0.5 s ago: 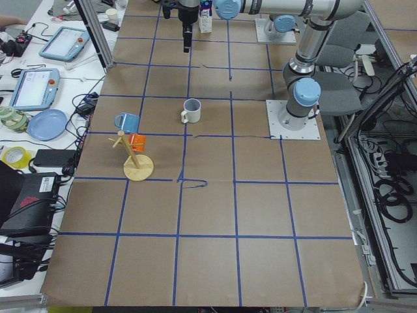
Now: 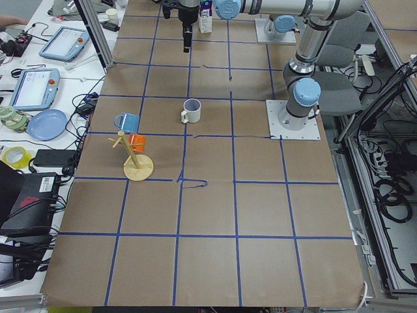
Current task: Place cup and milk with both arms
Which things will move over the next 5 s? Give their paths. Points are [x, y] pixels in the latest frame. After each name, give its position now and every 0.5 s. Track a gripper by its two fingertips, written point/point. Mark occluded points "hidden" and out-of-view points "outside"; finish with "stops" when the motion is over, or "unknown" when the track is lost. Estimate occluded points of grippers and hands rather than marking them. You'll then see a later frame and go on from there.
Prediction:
white mug: [192, 111] [192, 111] [192, 111] [192, 111] [192, 111] [192, 111] [192, 111] [192, 111] [191, 104] [191, 87] [190, 71]
left gripper: [186, 52]/[186, 50] [186, 52]/[186, 50] [186, 52]/[186, 50] [186, 56]/[186, 54] [187, 71]/[187, 68] [189, 90]/[189, 86] [192, 113]/[192, 108] [193, 120]/[193, 115] [193, 113]/[193, 109] [193, 94]/[193, 90] [192, 74]/[192, 71]

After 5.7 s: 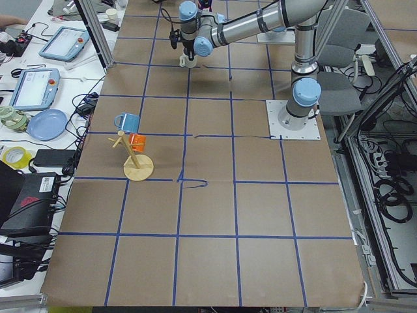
blue and white milk carton: [205, 13] [202, 17] [199, 21] [197, 26] [196, 33] [194, 39] stops
left gripper: [191, 61]/[191, 57] [191, 63]/[191, 60] [190, 65]/[190, 62] [189, 67]/[189, 64] [188, 68]/[188, 65] [187, 70]/[187, 67] [186, 66]/[186, 63] [186, 62]/[186, 58] stops
right gripper: [199, 7]/[210, 7] [196, 9]/[207, 9] [193, 12]/[204, 12] [192, 17]/[202, 17] [190, 22]/[201, 22] [189, 27]/[200, 27] outside outside outside outside outside

